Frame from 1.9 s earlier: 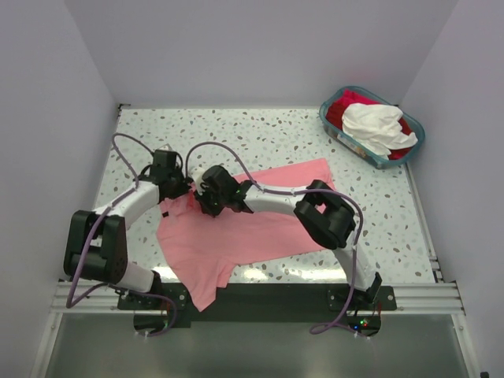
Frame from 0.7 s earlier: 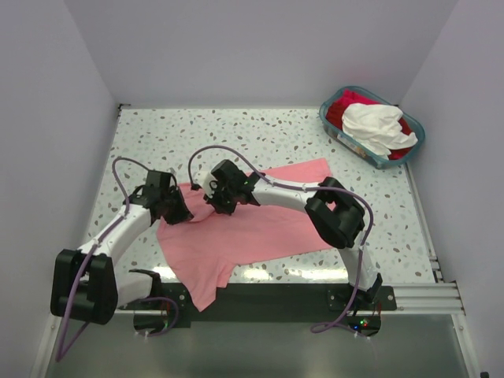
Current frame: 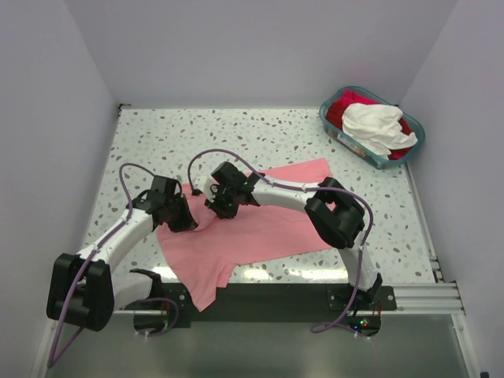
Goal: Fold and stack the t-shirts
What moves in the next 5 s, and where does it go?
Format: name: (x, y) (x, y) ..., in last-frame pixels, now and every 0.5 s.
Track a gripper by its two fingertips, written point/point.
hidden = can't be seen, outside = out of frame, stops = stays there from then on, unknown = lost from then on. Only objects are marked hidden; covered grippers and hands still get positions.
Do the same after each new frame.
robot's left gripper: (197, 227)/(197, 227) (192, 230)/(202, 227) (190, 226)/(197, 222) (191, 234)/(199, 229) (195, 234)/(201, 231) (198, 233)/(198, 233) (197, 234)/(197, 234) (195, 236)/(196, 236) (174, 211)/(187, 203) (158, 193)/(167, 186) (161, 185)/(161, 185)
robot's right gripper: (220, 217)/(220, 215) (227, 214)/(231, 205) (227, 211)/(234, 209) (219, 216)/(227, 217) (222, 217)/(224, 217) (226, 218)/(226, 218) (232, 212)/(232, 212) (232, 210)/(232, 209) (254, 184)/(263, 182) (306, 158)/(315, 160) (315, 164)/(324, 167)

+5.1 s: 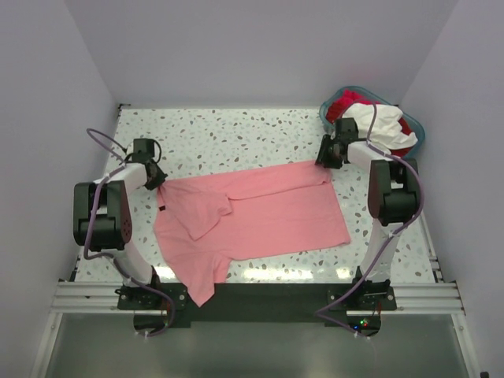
robot's left gripper: (159, 183)/(159, 183) (153, 179)/(156, 177) (144, 171)/(160, 160) (156, 195)/(172, 185) (156, 196)/(171, 187) (155, 197)/(171, 187) (156, 200)/(172, 190) (156, 200)/(172, 191) (156, 202)/(172, 192) (156, 203)/(172, 194) (159, 193)/(171, 185)
robot's right gripper: (317, 163)/(325, 166) (319, 161)/(327, 164) (320, 164)/(328, 168) (320, 175)/(325, 178) (327, 175)/(329, 176) (327, 176)/(330, 177) (324, 176)/(327, 177) (323, 178)/(324, 179) (327, 178)/(327, 178) (331, 179)/(332, 179) (319, 165)/(327, 168)

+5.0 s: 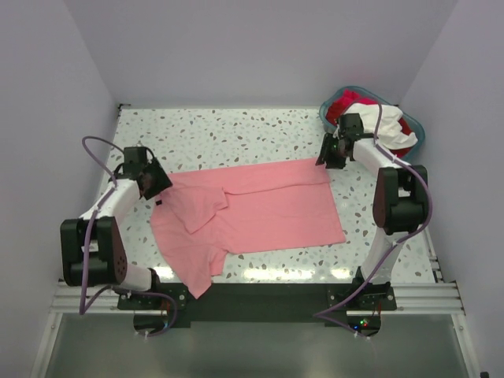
pink t-shirt: (242, 213) (242, 213) (242, 213) (242, 213) (242, 213) (242, 211) (243, 202) (240, 193) stops
robot's left gripper: (160, 192)/(171, 185) (161, 179)/(168, 174) (147, 174)/(152, 170) (151, 176)/(154, 174) (153, 177)/(156, 175) (150, 176)/(150, 176) (153, 169)/(153, 169) (154, 149)/(159, 145) (152, 154)/(163, 146) (151, 217)/(161, 209) (156, 225)/(162, 220)
robot's right gripper: (317, 164)/(326, 166) (310, 161)/(317, 164) (309, 160)/(317, 164) (310, 160)/(318, 164) (310, 160)/(318, 164) (314, 161)/(321, 165) (314, 155)/(322, 159) (310, 141)/(320, 145) (307, 159)/(320, 163) (321, 202)/(335, 205) (326, 208)/(341, 212)

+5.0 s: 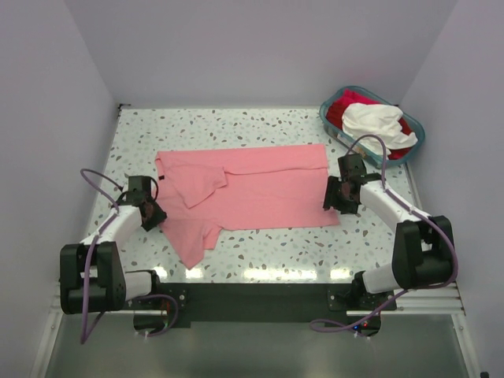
pink t-shirt: (239, 193) (239, 193) (239, 193) (239, 193) (239, 191) (238, 182) stops
robot's left gripper: (156, 224)/(162, 220) (159, 221)/(159, 221) (159, 222)/(159, 222) (159, 222)/(159, 222) (155, 209)/(155, 209) (155, 190)/(155, 190) (158, 182)/(158, 182) (159, 184)/(159, 184) (154, 188)/(164, 182) (160, 198)/(178, 190) (180, 224)/(191, 222)
robot's right gripper: (326, 209)/(341, 212) (333, 213)/(346, 217) (333, 219)/(343, 223) (336, 222)/(337, 222) (340, 205)/(340, 205) (336, 187)/(336, 187) (333, 173)/(333, 173) (334, 176)/(334, 176) (329, 175)/(337, 177) (327, 178)/(345, 183) (318, 191)/(336, 195)

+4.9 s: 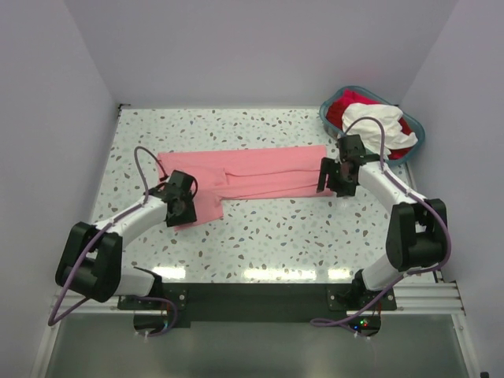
pink t-shirt: (238, 178) (238, 178) (244, 173) (244, 173) (244, 173) (244, 173) (244, 173) (244, 173) (243, 178) (245, 185) (246, 187)
robot's left gripper: (179, 223)/(191, 221) (186, 221)/(186, 221) (191, 171)/(191, 171) (191, 152)/(191, 152) (186, 155)/(186, 155) (183, 155)/(187, 154) (148, 180)/(165, 170) (149, 202)/(163, 191) (152, 205)/(152, 205) (148, 222)/(156, 214) (153, 176)/(161, 167)
robot's right gripper: (318, 191)/(337, 195) (316, 197)/(335, 201) (314, 197)/(332, 200) (306, 194)/(324, 196) (293, 185)/(305, 185) (297, 183)/(310, 183) (314, 184)/(327, 188) (314, 182)/(327, 187) (323, 185)/(334, 192) (329, 192)/(341, 199) (271, 176)/(284, 178)

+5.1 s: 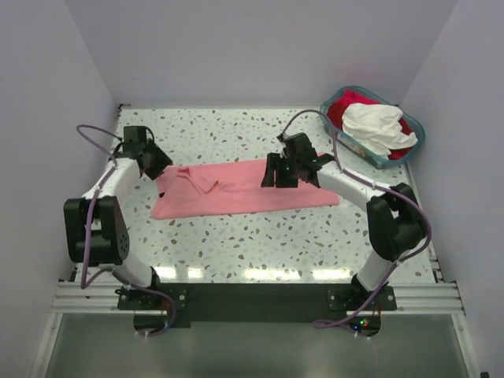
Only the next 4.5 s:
robot's left gripper: (163, 171)/(171, 163) (174, 166)/(180, 160) (179, 168)/(182, 165) (177, 170)/(183, 164) (178, 173)/(182, 169) (180, 169)/(184, 165) (180, 164)/(184, 159) (179, 164)/(184, 160) (182, 162)/(182, 162) (183, 159)/(183, 159)
robot's right gripper: (263, 185)/(276, 185) (255, 197)/(268, 196) (255, 199)/(268, 198) (255, 200)/(268, 199) (254, 201)/(267, 200) (254, 201)/(267, 200) (254, 201)/(267, 200) (254, 202)/(267, 201) (251, 203)/(263, 202) (216, 195)/(227, 193)

